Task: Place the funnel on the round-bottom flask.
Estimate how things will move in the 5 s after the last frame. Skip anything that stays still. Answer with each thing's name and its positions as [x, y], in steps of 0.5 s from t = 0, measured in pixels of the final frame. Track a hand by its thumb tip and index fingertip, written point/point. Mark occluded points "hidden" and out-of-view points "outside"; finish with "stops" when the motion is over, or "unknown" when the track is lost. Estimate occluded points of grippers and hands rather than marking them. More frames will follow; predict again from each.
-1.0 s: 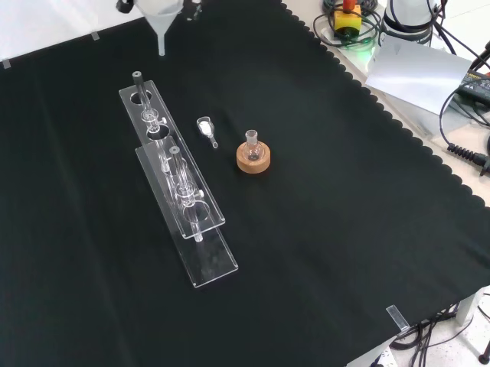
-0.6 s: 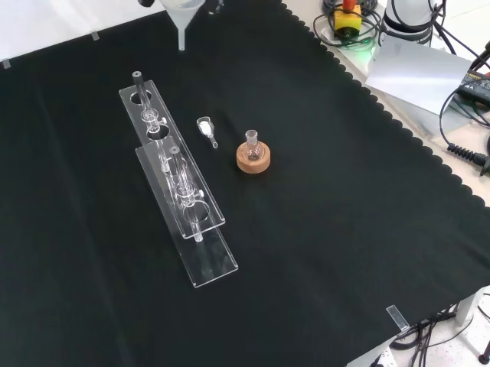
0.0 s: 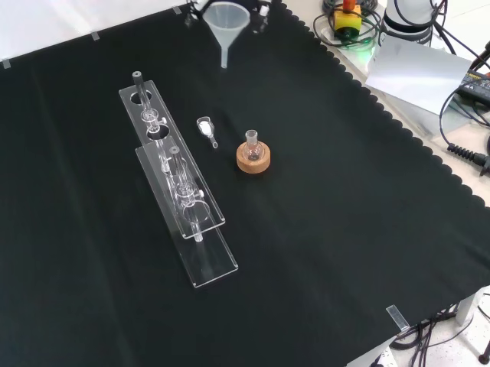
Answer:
translucent plastic funnel: [226, 29] [243, 54] [249, 71] [251, 78] [253, 86] [256, 93] [259, 100] [258, 104] [256, 104] [254, 108] [252, 107]
white five-fingered robot hand: [256, 31]/[196, 18] [274, 54]/[214, 44] [278, 71]/[220, 65] [280, 78]/[222, 75] [282, 85]/[225, 84] [284, 92]/[228, 92] [286, 99]/[230, 101] [285, 103]/[230, 106] [282, 103]/[228, 106] [279, 105]/[227, 108] [277, 104]/[224, 106]

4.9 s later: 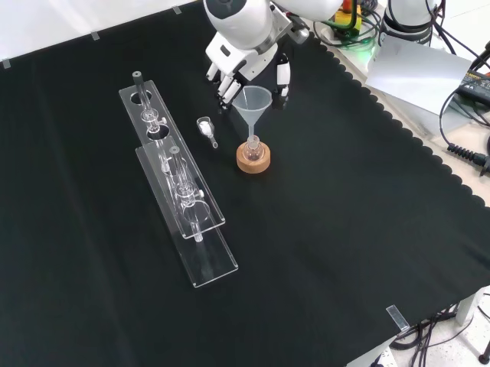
translucent plastic funnel: [252, 107] [252, 106] [253, 106] [250, 102] [253, 106] [254, 112] [252, 111] [251, 111] [251, 113] [250, 115] [247, 122]
white five-fingered robot hand: [277, 105]/[224, 106] [278, 103]/[224, 105] [278, 104]/[225, 106] [274, 100]/[222, 102] [278, 103]/[226, 106] [279, 109]/[227, 113] [277, 108]/[226, 112] [276, 108]/[224, 112] [276, 110]/[224, 114] stops

